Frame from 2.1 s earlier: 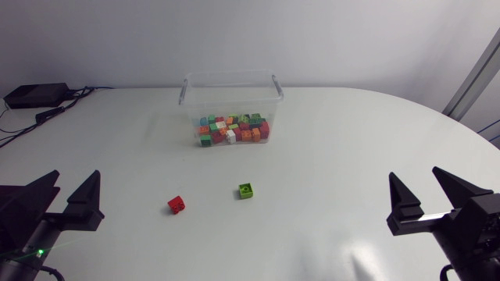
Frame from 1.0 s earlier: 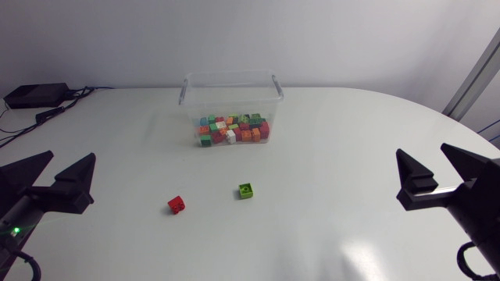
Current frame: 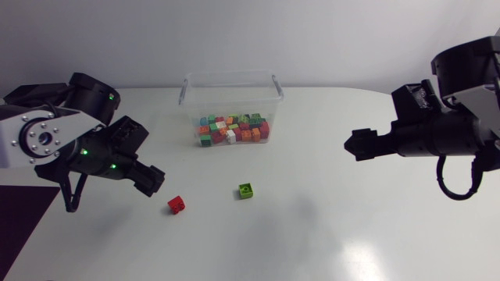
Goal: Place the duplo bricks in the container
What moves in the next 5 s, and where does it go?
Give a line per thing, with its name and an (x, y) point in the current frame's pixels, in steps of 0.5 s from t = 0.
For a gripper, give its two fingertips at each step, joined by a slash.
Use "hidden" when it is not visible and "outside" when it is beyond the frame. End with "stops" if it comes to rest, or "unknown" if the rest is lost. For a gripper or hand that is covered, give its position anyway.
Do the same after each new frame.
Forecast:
red duplo brick: (177, 205) (177, 205) (177, 205) (177, 205) (176, 201) (172, 180) (166, 144) (164, 111) (174, 91) (191, 95) (206, 112)
lime green duplo brick: (245, 190) (245, 190) (245, 190) (245, 190) (245, 190) (245, 190) (245, 190) (245, 190) (252, 173) (260, 149) (264, 129)
robot's left gripper: (139, 168)/(164, 185) (157, 187)/(175, 209) (166, 198)/(179, 216) (172, 203)/(181, 216) (175, 209)/(180, 215) (170, 187)/(174, 192) (165, 148)/(171, 152) (165, 117)/(172, 120) (176, 95)/(183, 97) (195, 83)/(202, 85) (204, 78)/(211, 80)
robot's right gripper: (341, 150)/(375, 146) (309, 169)/(338, 156) (278, 183)/(305, 167) (272, 188)/(298, 172) (259, 191)/(283, 176) (239, 193)/(264, 181) (235, 195)/(258, 186) (238, 198)/(255, 191) (246, 188)/(255, 185) (256, 149)/(266, 147) (262, 139)/(272, 136)

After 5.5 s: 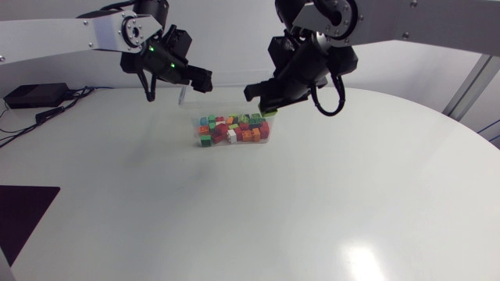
lime green duplo brick: (268, 108) (254, 82) hidden (237, 120) stops
robot's left gripper: (188, 84)/(212, 91) (151, 73)/(181, 83) (128, 89)/(160, 103) (104, 104)/(139, 118) (61, 106)/(105, 120) (42, 122)/(91, 139) (27, 130)/(82, 147) (20, 145)/(77, 158) (28, 152)/(81, 160) (47, 161)/(95, 166) (62, 172)/(106, 175)
robot's right gripper: (262, 112)/(273, 110) (248, 81)/(259, 79) (235, 73)/(245, 71) (230, 72)/(252, 66) (259, 50)/(294, 40) (332, 62)/(382, 47) (417, 94)/(480, 82) (443, 141)/outside (426, 165)/(489, 158) (404, 169)/(458, 164) (391, 175)/(435, 174)

